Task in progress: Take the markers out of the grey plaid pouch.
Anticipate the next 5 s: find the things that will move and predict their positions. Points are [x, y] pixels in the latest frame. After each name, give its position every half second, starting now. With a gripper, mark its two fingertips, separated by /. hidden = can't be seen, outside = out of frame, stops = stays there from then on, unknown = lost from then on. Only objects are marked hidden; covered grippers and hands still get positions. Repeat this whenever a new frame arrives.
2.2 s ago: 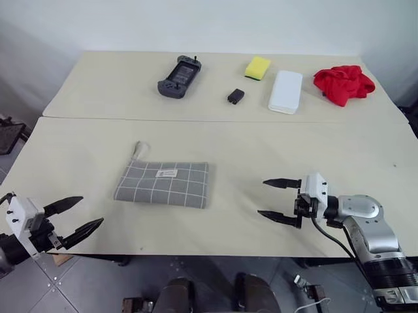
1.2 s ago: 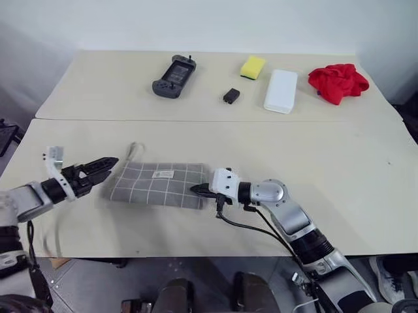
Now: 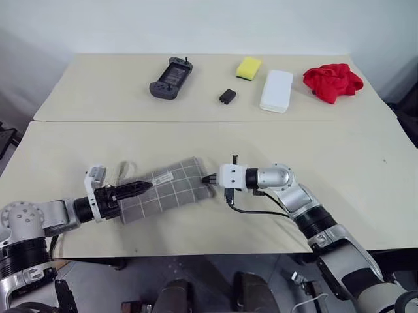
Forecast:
grey plaid pouch: [164, 190] [163, 190] [165, 188] [178, 159] [211, 151] [218, 161] [213, 165] [213, 165] [213, 165] [208, 162] [203, 160]
left gripper: [148, 188]/[153, 185] [136, 187]/[140, 184] [133, 188]/[137, 185] [155, 164]/[158, 161] [187, 161]/[190, 162] [195, 177]/[198, 180] [194, 185]/[197, 189] [194, 184]/[197, 188] [195, 185]/[199, 189] [194, 177]/[197, 179] [190, 171]/[193, 171]
right gripper: [202, 179]/[201, 181] [202, 180]/[202, 182] [203, 180]/[203, 182] [238, 145]/[233, 155] [244, 118]/[240, 123] [227, 143]/[225, 141] [217, 171]/[216, 167] [206, 178]/[204, 172] [193, 166]/[191, 164] [210, 145]/[208, 143] [233, 123]/[232, 121]

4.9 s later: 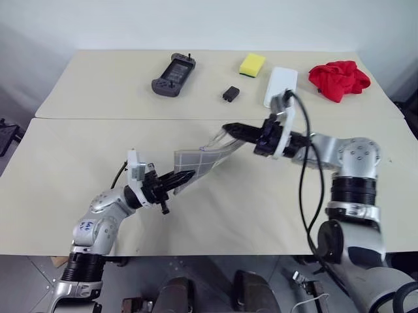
grey plaid pouch: [204, 160] [199, 161] [200, 163] [216, 168] [248, 187] [247, 192] [251, 194] [252, 189] [246, 181] [236, 178] [235, 159]
left gripper: [193, 171]/[196, 171] [182, 173]/[184, 172] [182, 176]/[185, 176] [192, 177]/[195, 177] [211, 182]/[214, 183] [210, 182]/[213, 185] [213, 183]/[216, 186] [214, 173]/[218, 175] [213, 166]/[217, 169] [207, 176]/[211, 178] [205, 163]/[210, 164]
right gripper: [223, 128]/[222, 127] [265, 110]/[264, 109] [275, 125]/[273, 125] [286, 146]/[283, 151] [292, 143]/[290, 147] [260, 165]/[259, 167] [250, 171]/[249, 173] [250, 176]/[249, 179] [245, 177]/[245, 181] [244, 150]/[245, 168] [252, 120]/[251, 150]

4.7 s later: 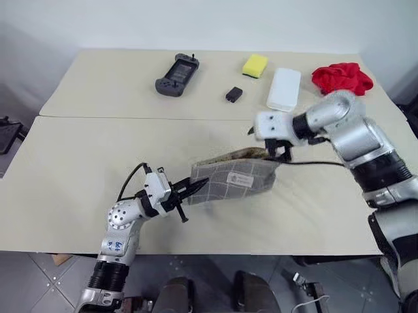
grey plaid pouch: [234, 175] [236, 149] [240, 146] [239, 152] [234, 166] [223, 175] [215, 173] [213, 170] [213, 168] [218, 171] [224, 174]
left gripper: [205, 177]/[210, 179] [205, 154]/[210, 155] [209, 153]/[215, 153] [211, 159]/[217, 160] [209, 176]/[213, 177] [197, 181]/[201, 182] [190, 176]/[194, 178] [190, 175]/[194, 176] [190, 174]/[194, 176] [191, 176]/[195, 178] [192, 178]/[196, 180]
right gripper: [248, 134]/[249, 161] [255, 111]/[252, 142] [260, 100]/[256, 124] [252, 127]/[250, 137] [237, 156]/[234, 164] [221, 169]/[218, 178] [211, 169]/[209, 179] [205, 168]/[204, 179] [207, 166]/[205, 174] [231, 148]/[229, 154] [255, 131]/[253, 133]

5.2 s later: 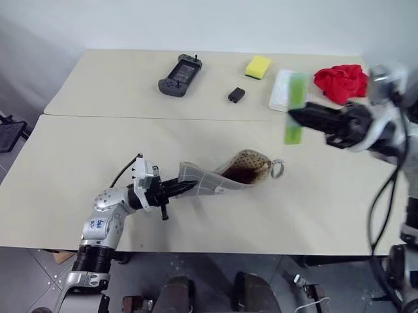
grey plaid pouch: [226, 175] [240, 174] [240, 175] [240, 175] [240, 175] [231, 173] [229, 171] stops
green highlighter: [296, 108] [325, 169] [329, 174] [329, 176] [329, 176] hidden hidden hidden hidden [329, 176] [329, 176]
red and black marker: hidden hidden hidden hidden hidden hidden hidden hidden hidden [241, 155] [284, 87]
left gripper: [195, 180]/[199, 182] [208, 181]/[212, 182] [208, 181]/[212, 182] [208, 181]/[211, 183] [209, 180]/[212, 182] [212, 179]/[215, 181] [212, 181]/[216, 183] [209, 178]/[213, 179] [207, 175]/[211, 176] [205, 175]/[208, 176] [204, 178]/[207, 179]
right gripper: [289, 111]/[287, 112] [318, 168]/[317, 169] [334, 159]/[318, 172] [306, 142]/[302, 158] [249, 176]/[249, 179] [222, 171]/[221, 180] [215, 171]/[214, 181] [220, 168]/[219, 176] [225, 165]/[224, 170] [238, 153]/[237, 157] [280, 85]/[278, 87]

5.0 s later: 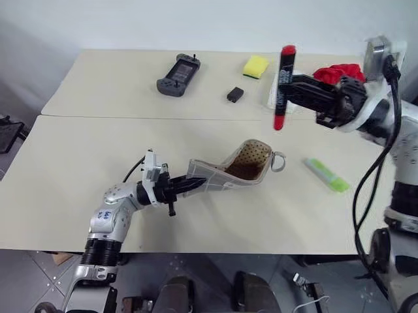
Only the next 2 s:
grey plaid pouch: [230, 170] [216, 170] [164, 161] [92, 163] [81, 178]
red and black marker: [284, 87] [303, 175] [301, 182] [295, 188] [293, 185]
left gripper: [204, 178]/[207, 179] [189, 176]/[193, 177] [139, 168]/[142, 166] [70, 175]/[72, 171] [56, 192]/[57, 188]
right gripper: [280, 85]/[278, 87] [296, 169]/[293, 172] [288, 156]/[276, 174] [262, 146]/[254, 175] [253, 153]/[247, 184]

